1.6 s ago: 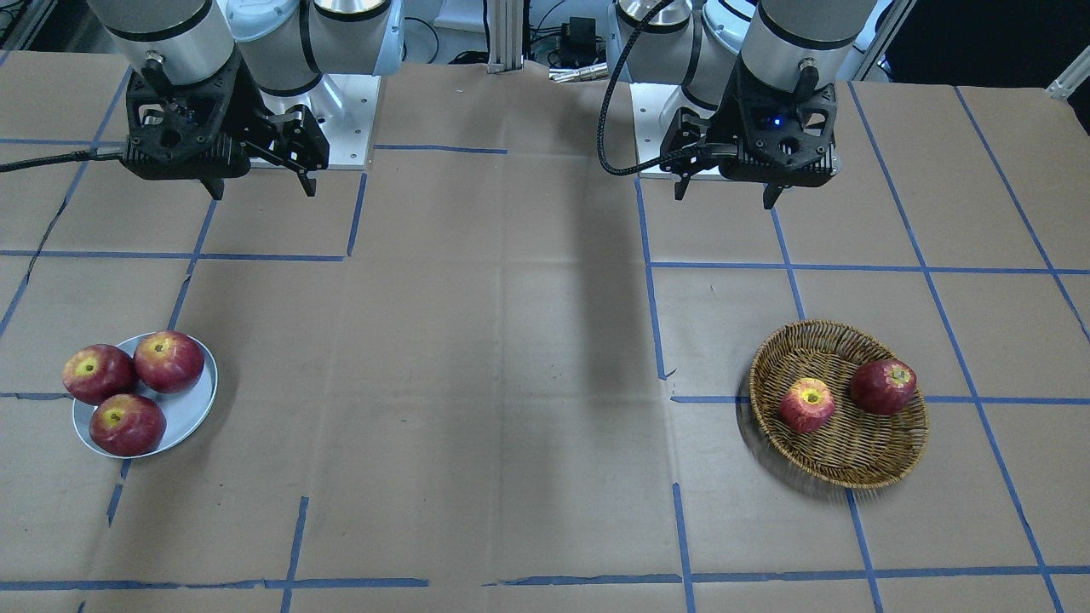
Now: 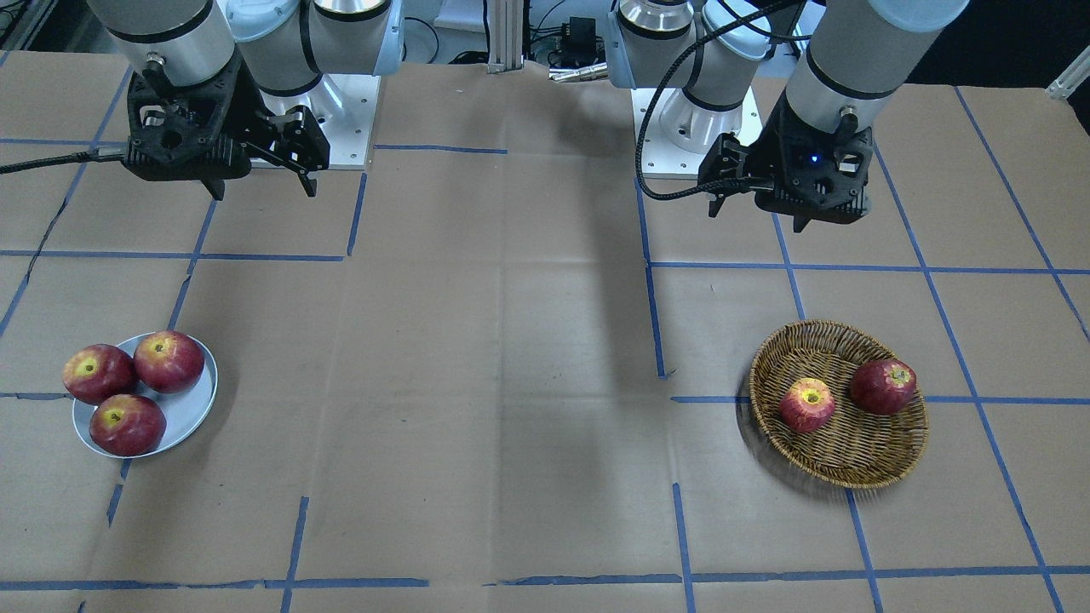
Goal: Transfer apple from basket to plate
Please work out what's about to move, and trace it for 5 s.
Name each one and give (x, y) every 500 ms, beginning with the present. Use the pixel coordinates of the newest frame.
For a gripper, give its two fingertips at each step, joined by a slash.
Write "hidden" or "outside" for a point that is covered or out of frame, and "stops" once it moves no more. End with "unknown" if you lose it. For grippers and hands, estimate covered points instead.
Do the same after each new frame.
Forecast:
red-yellow apple: (807, 405) (807, 405) (807, 405) (807, 405) (807, 405) (807, 405) (807, 405) (807, 405) (721, 402) (626, 398) (537, 396)
robot's left gripper: (790, 227)/(714, 212) (825, 279)/(751, 257) (843, 344)/(772, 319) (848, 399)/(785, 372) (842, 426)/(782, 398) (830, 427)/(773, 399) (821, 422)/(766, 395) (814, 423)/(778, 405) (791, 415)/(750, 397) (636, 394)/(598, 385) (548, 407)/(512, 396)

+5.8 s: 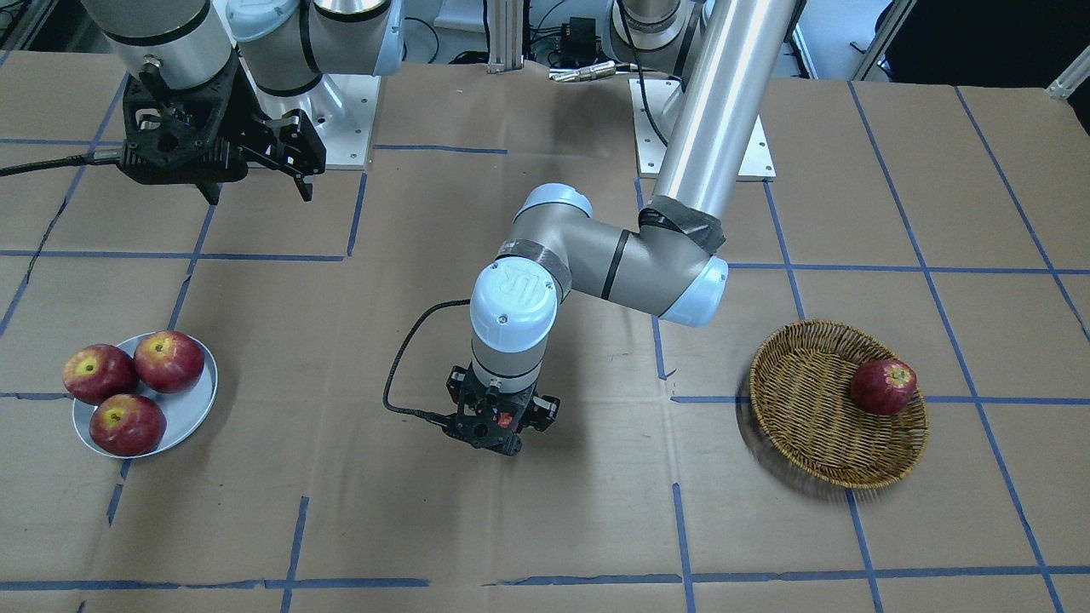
robot's left gripper: (517, 427)/(482, 415) (517, 424)/(483, 412) (522, 422)/(479, 408) (532, 412)/(470, 394) (609, 329)/(535, 314) (724, 207)/(643, 198) (747, 238)/(667, 225) (749, 256)/(670, 243) (748, 255)/(669, 244) (746, 255)/(668, 244) (753, 243)/(672, 232)
robot's right gripper: (306, 196)/(221, 199) (306, 196)/(221, 199) (306, 195)/(221, 198) (307, 195)/(222, 198) (307, 196)/(222, 199) (306, 209)/(219, 212) (362, 260)/(279, 258) (482, 335)/(406, 332) (525, 389)/(456, 385) (535, 413)/(471, 410) (539, 420)/(478, 418)

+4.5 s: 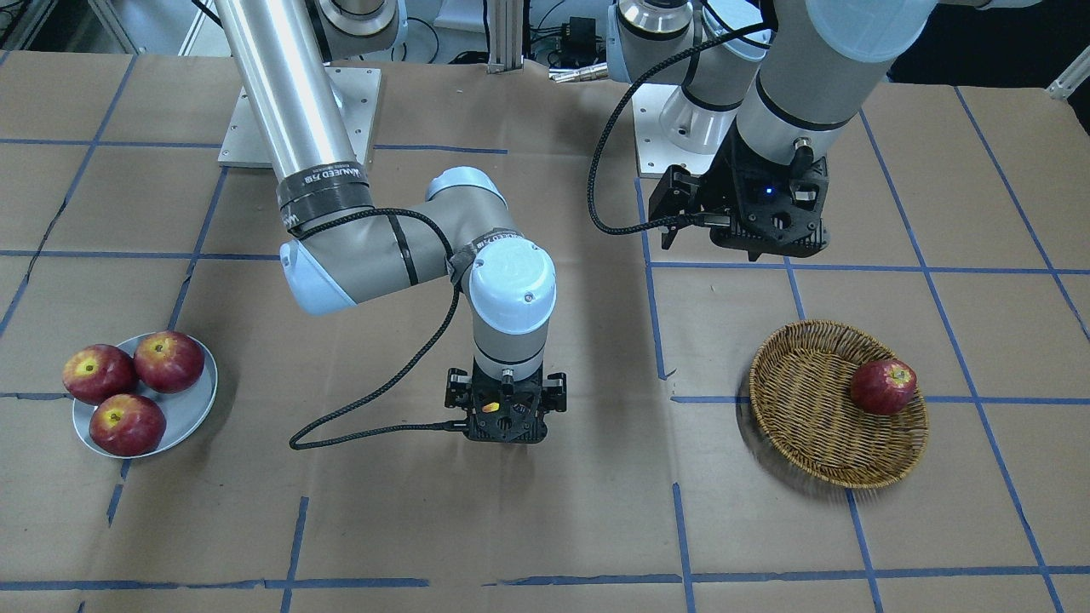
red-yellow apple: (502, 414) (496, 410) (489, 407) (462, 401) (332, 386) (202, 372) (79, 358) (91, 362) (103, 366) stops
robot's left gripper: (746, 255)/(668, 243) (754, 242)/(673, 232) (750, 240)/(670, 233) (748, 237)/(668, 230) (746, 232)/(665, 224) (747, 218)/(666, 209) (746, 217)/(665, 208) (739, 221)/(660, 213) (735, 223)/(658, 215) (728, 243)/(653, 235) (725, 256)/(652, 249)
robot's right gripper: (536, 414)/(473, 411) (539, 420)/(478, 418) (526, 420)/(485, 419) (486, 404)/(444, 403) (300, 391)/(251, 393) (134, 367)/(87, 370) (121, 362)/(78, 366) (125, 368)/(83, 372) (140, 364)/(99, 368) (112, 365)/(35, 372) (102, 315)/(14, 323)

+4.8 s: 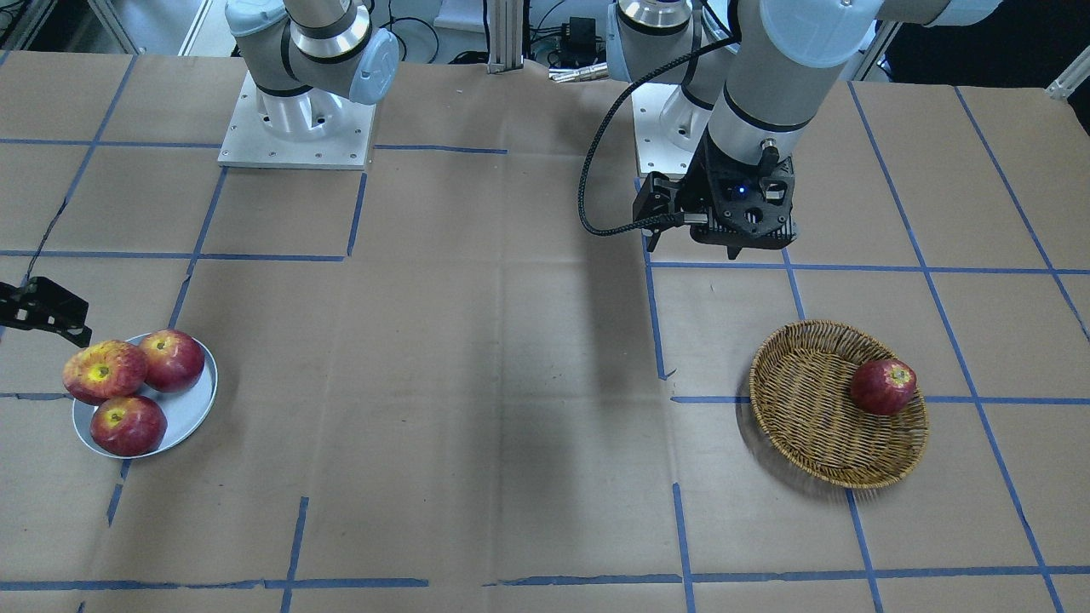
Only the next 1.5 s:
robot's right gripper: (86, 341)/(2, 349) (173, 246)/(85, 249) (276, 192)/(191, 190) (292, 186)/(206, 185)

